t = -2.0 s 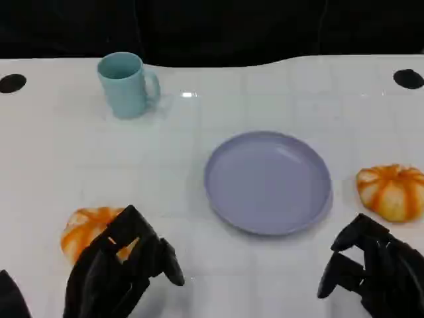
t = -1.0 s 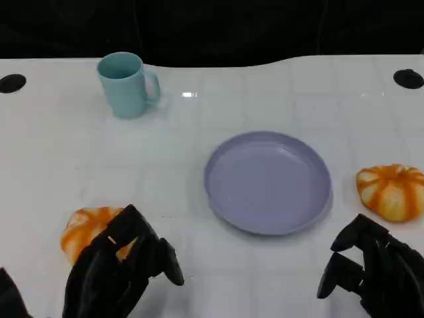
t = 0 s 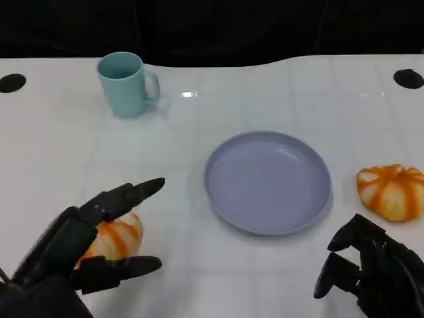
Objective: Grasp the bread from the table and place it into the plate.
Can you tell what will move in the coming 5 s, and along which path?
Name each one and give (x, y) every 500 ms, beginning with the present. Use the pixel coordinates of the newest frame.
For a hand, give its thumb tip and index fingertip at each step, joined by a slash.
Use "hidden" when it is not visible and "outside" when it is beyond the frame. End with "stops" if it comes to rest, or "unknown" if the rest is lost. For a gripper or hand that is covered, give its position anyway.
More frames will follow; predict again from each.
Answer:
orange-striped round bread: (101, 237) (101, 237) (101, 237) (101, 237) (104, 236) (108, 233) (114, 222) (124, 200) (141, 171) (167, 155) (206, 150)
hand on the left: (161, 264)/(164, 180) (151, 265)/(155, 188) (142, 267)/(145, 196) (130, 264)/(134, 204) (127, 262)/(131, 208) (125, 253)/(129, 212) (127, 242)/(131, 209) (140, 225)/(140, 189) (156, 195)/(157, 160) (180, 179)/(184, 144) (216, 174)/(223, 140)
hand on the right: (316, 297)/(329, 249) (316, 297)/(328, 249) (316, 297)/(328, 249) (316, 298)/(328, 250) (317, 297)/(329, 250) (317, 297)/(329, 249) (317, 296)/(329, 248) (317, 295)/(330, 247) (316, 297)/(329, 249) (315, 302)/(328, 253) (318, 306)/(331, 258)

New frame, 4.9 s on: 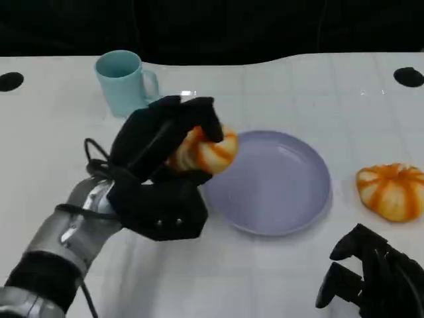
orange-striped round bread: (201, 151) (227, 146) (247, 147) (259, 155) (260, 173) (258, 188) stops
hand on the left: (211, 175)/(218, 141) (236, 171)/(244, 137) (250, 172)/(263, 139) (259, 176)/(279, 146) (261, 184)/(287, 141) (259, 189)/(284, 121) (258, 188)/(276, 111) (240, 205)/(247, 146) (221, 222)/(219, 180) (203, 239)/(190, 215) (190, 266)/(166, 230)

